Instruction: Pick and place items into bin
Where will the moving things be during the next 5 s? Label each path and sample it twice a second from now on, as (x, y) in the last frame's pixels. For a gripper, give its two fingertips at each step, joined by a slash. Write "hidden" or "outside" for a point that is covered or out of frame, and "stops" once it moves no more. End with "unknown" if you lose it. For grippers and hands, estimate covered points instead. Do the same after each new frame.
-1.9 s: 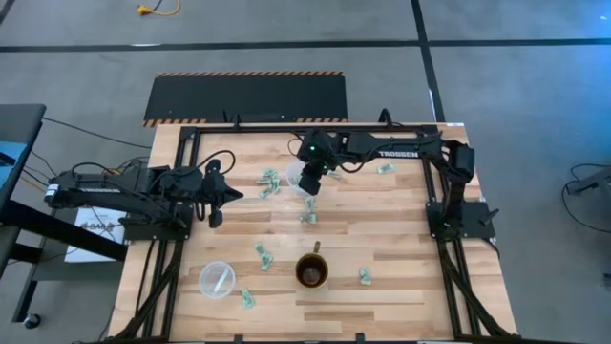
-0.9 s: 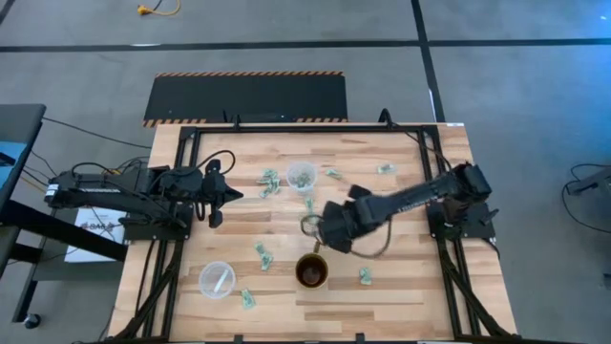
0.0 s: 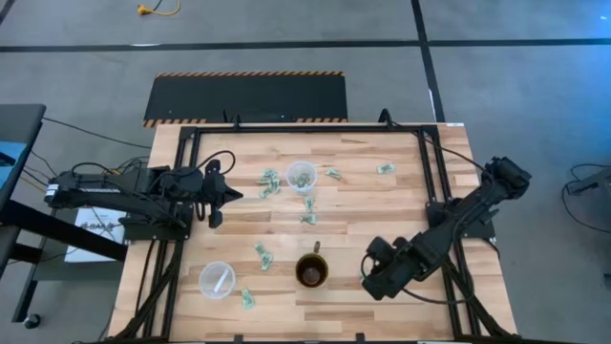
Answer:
green wrapped candy: (365, 276) (365, 276) hidden hidden hidden hidden hidden hidden hidden (305, 162) (302, 167)
robot's right gripper: (372, 274)/(376, 269) (365, 284)/(372, 274) (361, 285)/(369, 275) (360, 278)/(368, 271) (365, 273)/(367, 271) (369, 261)/(369, 261) (368, 221)/(368, 221) (329, 179)/(329, 179) (301, 161)/(301, 161) (307, 165)/(307, 165) (300, 176)/(300, 176)

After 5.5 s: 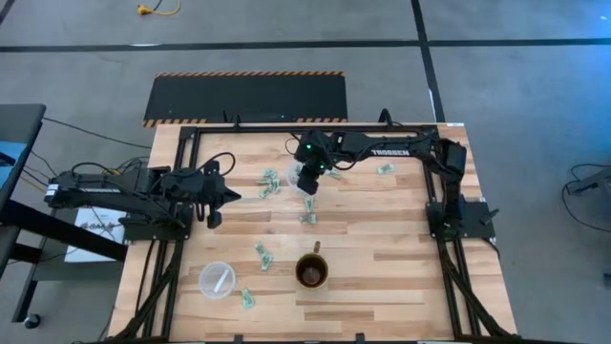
green wrapped candy: (333, 174) (333, 174) (333, 174) (333, 174) (333, 174) (333, 174) hidden hidden hidden (307, 175) (303, 174)
robot's right gripper: (299, 176)/(300, 174) (300, 177)/(301, 173) (318, 172)/(319, 168) (332, 169)/(334, 165) (336, 179)/(340, 172) (332, 176)/(336, 170) (332, 178)/(335, 173) (335, 175)/(336, 174) (338, 168)/(338, 168) (334, 162)/(334, 162) (307, 175)/(307, 175)

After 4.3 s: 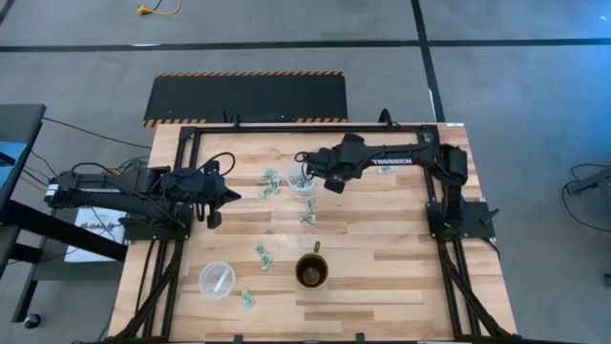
robot's right gripper: (343, 159)/(343, 159) (317, 164)/(317, 164) (306, 171)/(306, 171) (304, 178)/(304, 177) (303, 179)/(304, 175) (315, 176)/(316, 172) (342, 170)/(344, 167) (371, 167)/(375, 166) (383, 170)/(387, 169) (377, 168)/(386, 166) (379, 171)/(391, 171)

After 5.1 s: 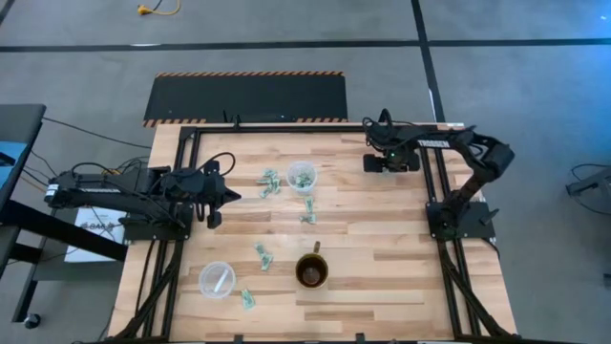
robot's right gripper: (379, 172)/(391, 172) (376, 168)/(383, 168) (373, 171)/(376, 171) (359, 187)/(361, 185) (361, 183)/(363, 180) (356, 176)/(358, 173) (359, 179)/(364, 170) (361, 185)/(366, 175) (361, 184)/(362, 180) (361, 176)/(361, 176) (329, 159)/(329, 159)

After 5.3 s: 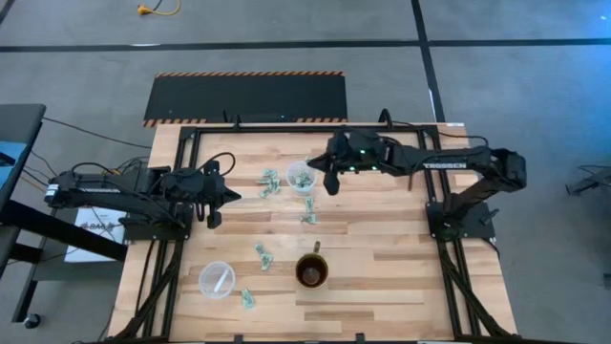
green wrapped candy: (307, 162) (299, 169) (299, 173) (300, 178) stops
robot's right gripper: (308, 163)/(308, 163) (300, 169)/(300, 169) (301, 172)/(301, 172) (300, 174)/(301, 170) (311, 190)/(312, 185) (329, 206)/(330, 202) (321, 207)/(322, 202) (323, 205)/(324, 198) (315, 208)/(316, 198) (313, 205)/(315, 198) (310, 210)/(312, 204)

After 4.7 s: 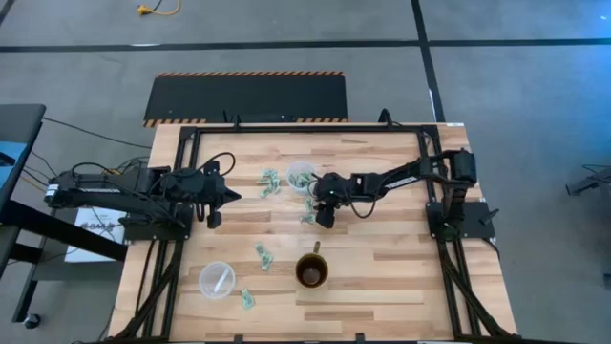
green wrapped candy: (308, 219) (308, 219) (308, 218) (308, 218) (307, 218) (306, 218) (305, 218) (305, 218) (305, 218) (305, 215) (306, 201)
robot's right gripper: (313, 208)/(315, 201) (308, 210)/(310, 203) (313, 206)/(315, 202) (324, 204)/(325, 201) (311, 211)/(311, 208) (308, 217)/(307, 208) (306, 225)/(304, 216) (307, 222)/(305, 215) (305, 221)/(304, 218) (305, 219)/(305, 219) (307, 207)/(307, 207)

